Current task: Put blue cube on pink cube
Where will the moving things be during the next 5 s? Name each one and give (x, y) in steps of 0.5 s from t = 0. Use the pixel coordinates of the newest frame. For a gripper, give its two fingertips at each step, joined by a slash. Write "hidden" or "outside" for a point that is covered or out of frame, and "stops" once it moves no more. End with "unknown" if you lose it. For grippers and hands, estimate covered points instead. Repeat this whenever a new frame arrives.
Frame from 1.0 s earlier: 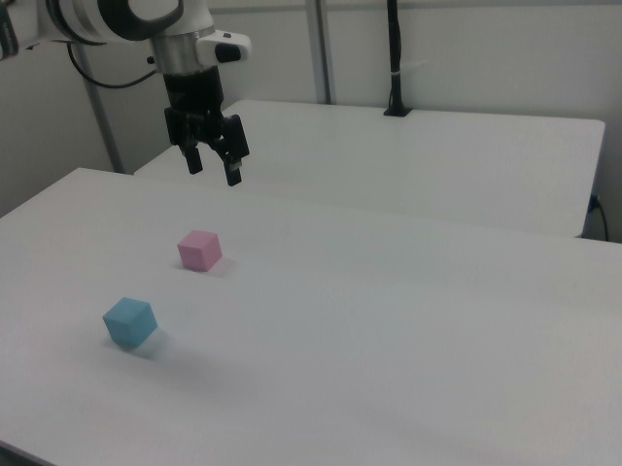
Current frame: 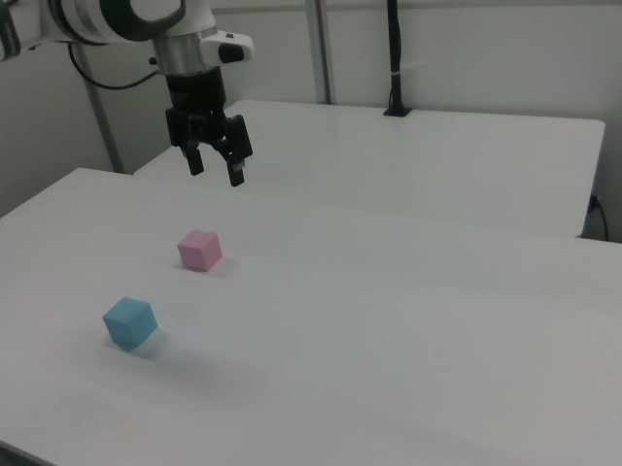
blue cube: (130, 322) (130, 322) (130, 322) (130, 322) (130, 322) (130, 323) (128, 318) (113, 275) (99, 232) (140, 208) (181, 185)
gripper: (235, 184)/(198, 174) (231, 186)/(193, 176) (180, 191)/(141, 184) (125, 216)/(85, 211) (142, 288)/(103, 282) (140, 317)/(101, 312) (145, 329)/(111, 326) (136, 293)/(112, 290) (110, 240)/(84, 238) (147, 206)/(123, 202) (191, 194)/(169, 189)

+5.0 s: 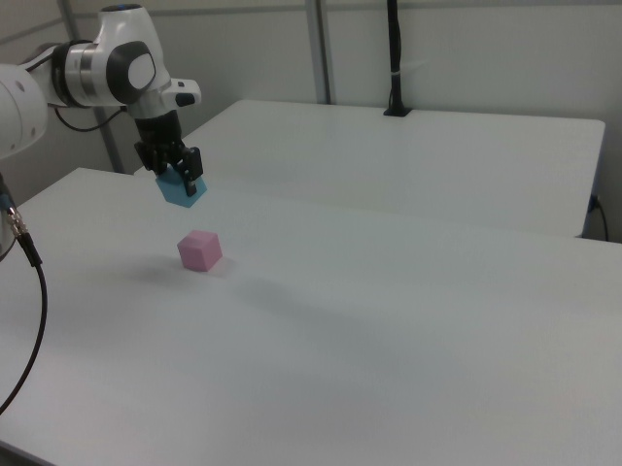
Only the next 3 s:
blue cube: (181, 184) (185, 199) (189, 215) (192, 226) stops
gripper: (190, 195)/(169, 190) (192, 203)/(172, 198) (199, 234)/(178, 229) (204, 237)/(175, 231) (191, 196)/(159, 189) (179, 168)/(146, 160) (191, 173)/(153, 164)

